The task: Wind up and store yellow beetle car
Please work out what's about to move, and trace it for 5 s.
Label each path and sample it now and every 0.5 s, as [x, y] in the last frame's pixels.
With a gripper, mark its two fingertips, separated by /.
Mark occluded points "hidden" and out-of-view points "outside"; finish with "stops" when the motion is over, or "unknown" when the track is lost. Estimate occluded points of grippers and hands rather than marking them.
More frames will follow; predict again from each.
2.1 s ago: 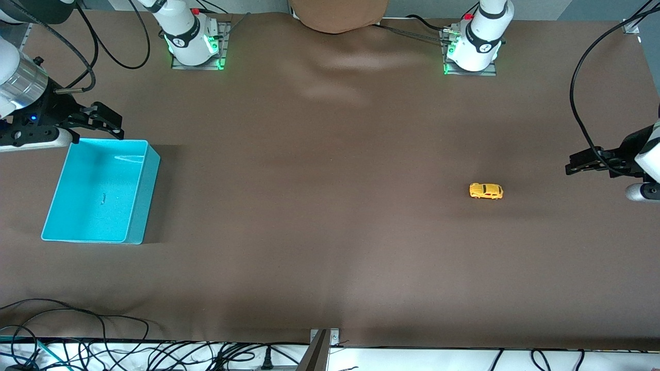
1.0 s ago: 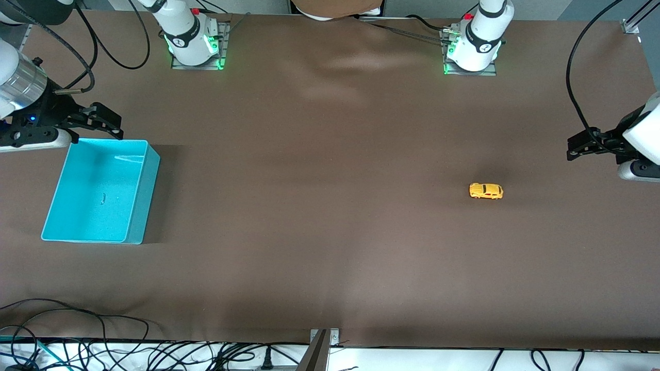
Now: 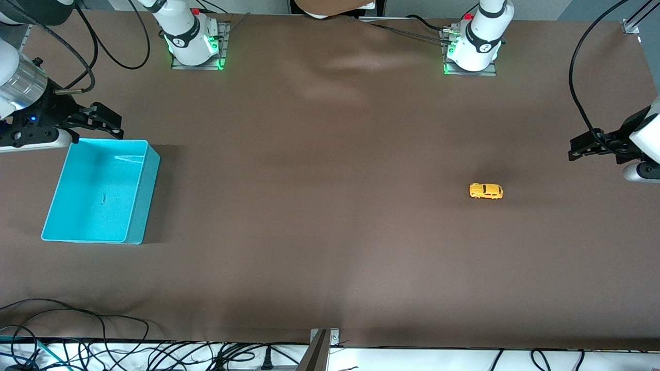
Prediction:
robot's left gripper: [571, 156]/[615, 160] [569, 157]/[610, 160] [573, 160]/[614, 162] [575, 164]/[615, 166] [574, 164]/[615, 166] [571, 165]/[611, 168] [570, 166]/[610, 168] [574, 167]/[613, 168] [566, 166]/[606, 169] stops

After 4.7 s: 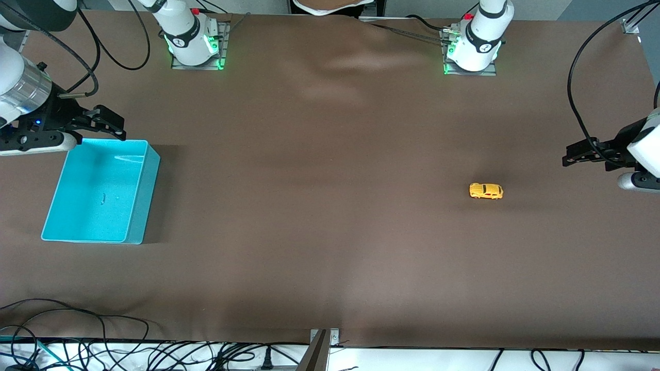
robot's left gripper: [565, 162]/[604, 167] [564, 162]/[603, 167] [565, 162]/[605, 166] [566, 162]/[605, 166] [566, 162]/[605, 166] [570, 162]/[609, 166] [558, 182]/[593, 177] [538, 205]/[553, 177] [523, 209]/[523, 179] [508, 208]/[507, 180] [501, 207]/[499, 180]

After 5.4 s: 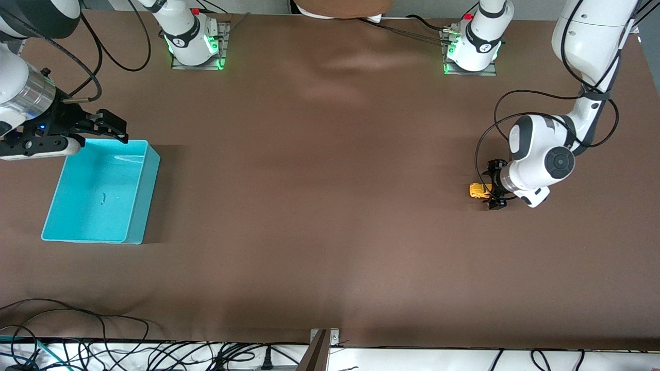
yellow toy beetle car: [486, 191] [486, 191] [483, 190] [472, 189] [466, 188] [473, 189] [495, 190] [509, 191] [515, 192] [516, 198] [478, 188]
robot's left gripper: [485, 202]/[485, 176] [484, 202]/[483, 176] [487, 198]/[485, 181] [479, 196]/[478, 184] [464, 193]/[463, 181] [472, 195]/[471, 183] [497, 197]/[496, 185] [511, 198]/[511, 186] [519, 199]/[518, 187] [523, 209]/[521, 193] [534, 223]/[530, 196]

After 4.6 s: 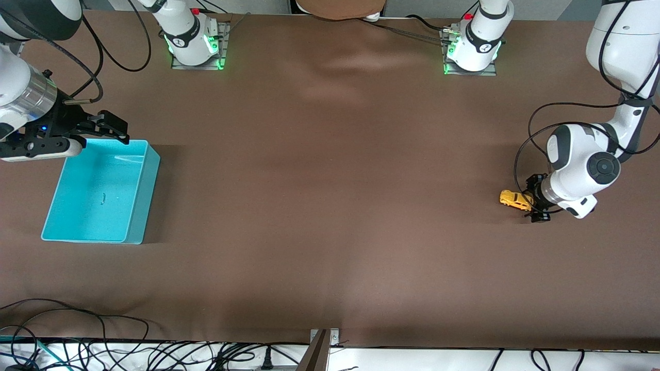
yellow toy beetle car: [516, 200] [462, 183] [343, 148] [229, 114] [148, 90] [109, 80] [96, 76] stops
robot's left gripper: [526, 216]/[524, 195] [533, 221]/[529, 195] [530, 219]/[530, 191] [544, 212]/[561, 187] [549, 206]/[575, 186] [547, 205]/[575, 187] [545, 204]/[573, 187] [526, 204]/[557, 190] [520, 194]/[553, 186] [531, 188]/[566, 180] [533, 183]/[569, 175]

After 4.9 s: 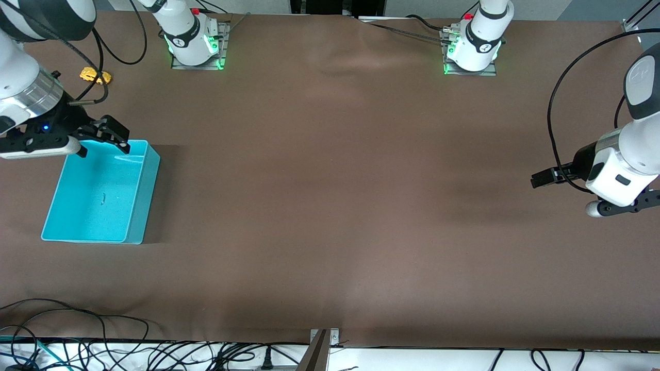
robot's left gripper: [534, 183]/[570, 175] [529, 182]/[565, 175] [529, 182]/[565, 175] [526, 181]/[563, 175] [527, 174]/[564, 168] [524, 175]/[561, 169] [522, 177]/[559, 171] stops
robot's right gripper: [87, 153]/[126, 150] [82, 134]/[121, 128] [64, 130]/[102, 119] [53, 140]/[87, 124] [11, 133]/[42, 112] [21, 106]/[41, 81] [39, 80]/[53, 56] [58, 85]/[72, 63] [70, 83]/[84, 62] [84, 81]/[96, 61] [84, 80]/[94, 65]

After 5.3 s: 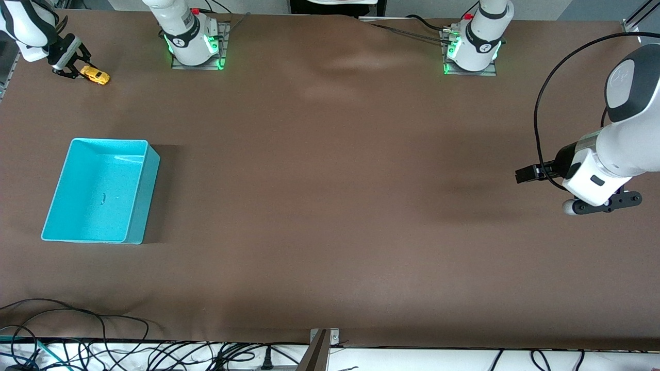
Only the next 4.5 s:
yellow toy beetle car: [95, 74] [84, 91] [70, 104] [58, 117] [68, 138] [87, 158] [98, 169] [107, 168] [111, 166] [113, 166]
robot's right gripper: [87, 77]/[93, 67] [84, 90]/[89, 80] [58, 109]/[62, 97] [50, 123]/[52, 110] [64, 145]/[67, 131] [81, 166]/[84, 153] [93, 178]/[95, 165] [104, 173]/[106, 160] [104, 170]/[105, 158] [98, 175]/[102, 150]

